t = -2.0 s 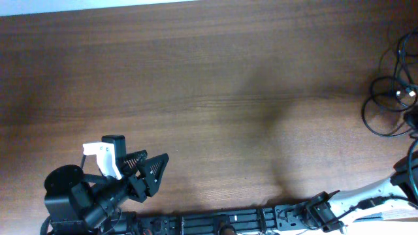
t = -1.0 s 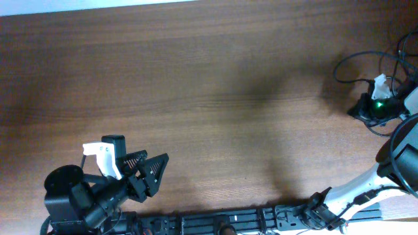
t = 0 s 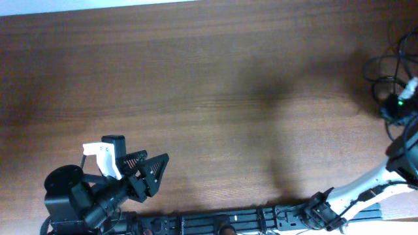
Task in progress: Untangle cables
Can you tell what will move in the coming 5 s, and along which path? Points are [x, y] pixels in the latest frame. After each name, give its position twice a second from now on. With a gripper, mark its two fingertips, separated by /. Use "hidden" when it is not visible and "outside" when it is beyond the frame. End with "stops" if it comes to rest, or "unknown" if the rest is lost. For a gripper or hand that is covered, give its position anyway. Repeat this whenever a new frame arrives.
robot's left gripper: [147, 153]/[167, 157] [147, 153]/[167, 157] [145, 146]/[169, 152] [152, 139]/[165, 145] [151, 175]/[164, 183] [116, 181]/[133, 180] [81, 192]/[101, 183] [79, 194]/[100, 184] [80, 180]/[117, 168] [91, 198]/[127, 185] [82, 173]/[117, 160]
robot's right gripper: [384, 119]/[386, 120] [391, 118]/[394, 122] [386, 52]/[392, 55] [315, 89]/[330, 78] [300, 153]/[319, 138] [298, 167]/[317, 156] [305, 146]/[326, 136] [305, 106]/[344, 90] [305, 108]/[344, 93] [303, 113]/[341, 99] [303, 113]/[341, 99]

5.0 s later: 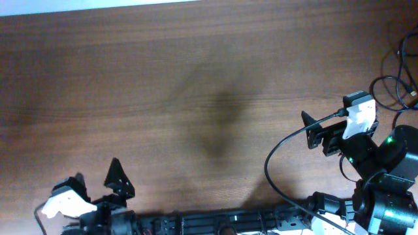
robot's left gripper: [82, 173]/[117, 160] [91, 123]/[138, 132] [107, 119]/[148, 127] [106, 130]/[141, 130] stops
robot's right gripper: [303, 113]/[341, 99] [303, 113]/[341, 99] [303, 113]/[341, 99] [303, 113]/[341, 99] [303, 113]/[341, 99] [303, 113]/[341, 99] [306, 117]/[348, 103] [291, 110]/[331, 93] [294, 105]/[330, 103] [294, 113]/[329, 112] [294, 114]/[329, 112]

